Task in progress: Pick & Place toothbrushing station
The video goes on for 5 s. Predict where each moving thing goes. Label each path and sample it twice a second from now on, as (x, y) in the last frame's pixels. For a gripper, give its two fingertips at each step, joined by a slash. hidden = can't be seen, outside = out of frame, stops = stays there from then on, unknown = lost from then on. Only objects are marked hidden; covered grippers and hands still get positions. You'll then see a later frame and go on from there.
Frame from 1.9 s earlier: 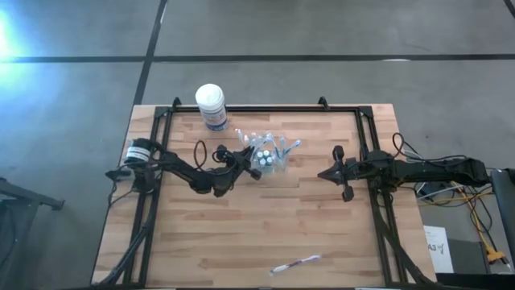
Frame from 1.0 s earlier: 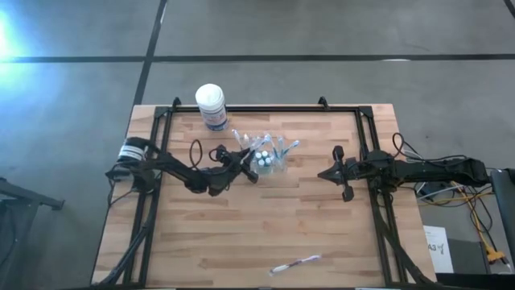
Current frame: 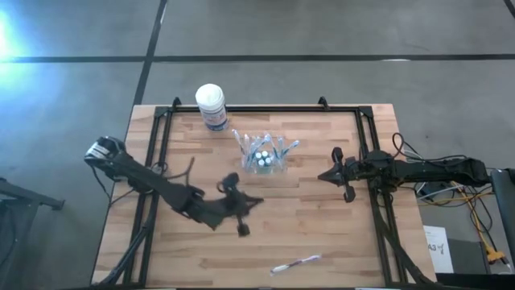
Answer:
pink and white toothbrush: (295, 263) (295, 263) (295, 256) (295, 250) (295, 246) (295, 243) (296, 238) (287, 221) (280, 212) (274, 203) (269, 197)
robot's left gripper: (263, 198)/(263, 198) (292, 241)/(293, 247) (293, 260)/(294, 273) (283, 237)/(284, 250) (289, 229)/(289, 242) (291, 232)/(291, 245) (289, 235)/(289, 236) (285, 215)/(285, 216) (260, 196)/(260, 197) (264, 194)/(264, 195) (267, 196)/(267, 197)
robot's right gripper: (318, 178)/(318, 177) (319, 186)/(319, 186) (319, 186)/(319, 186) (319, 185)/(319, 184) (319, 184)/(319, 184) (320, 184)/(319, 184) (319, 183)/(319, 182) (320, 187)/(320, 186) (324, 194)/(322, 188) (306, 191)/(302, 178) (282, 201)/(277, 188)

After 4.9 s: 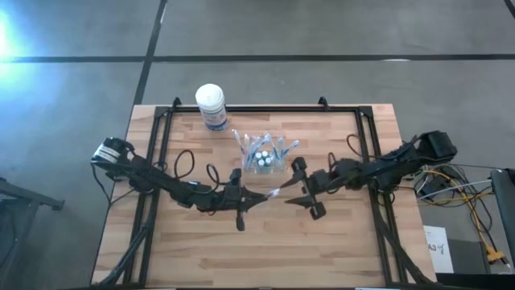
pink and white toothbrush: (269, 197) (269, 197) (272, 194) (282, 175) (285, 158) (281, 158) (278, 158) (280, 156) stops
robot's left gripper: (267, 196)/(267, 197) (267, 196)/(267, 196) (267, 195)/(267, 196) (251, 198)/(251, 201) (233, 193)/(233, 193) (232, 193)/(232, 194) (231, 193)/(231, 194) (231, 193)/(231, 194) (226, 178)/(226, 179) (220, 163)/(220, 163) (210, 164)/(210, 164)
robot's right gripper: (287, 199)/(282, 186) (271, 200)/(268, 190) (269, 195)/(269, 194) (282, 172)/(282, 171) (283, 153)/(283, 152) (277, 152)/(277, 151) (276, 156)/(277, 155) (281, 156)/(282, 152) (290, 157)/(291, 149) (310, 162)/(310, 162) (318, 162)/(318, 162)

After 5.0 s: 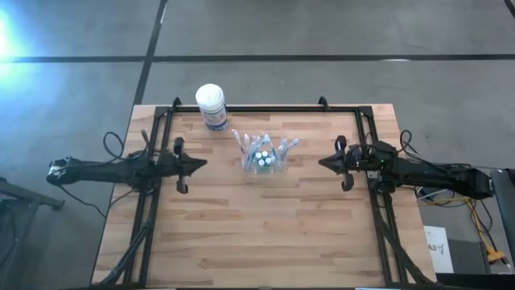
robot's right gripper: (318, 162)/(318, 162) (321, 162)/(321, 161) (326, 161)/(326, 160) (325, 168)/(325, 167) (325, 177)/(325, 177) stops

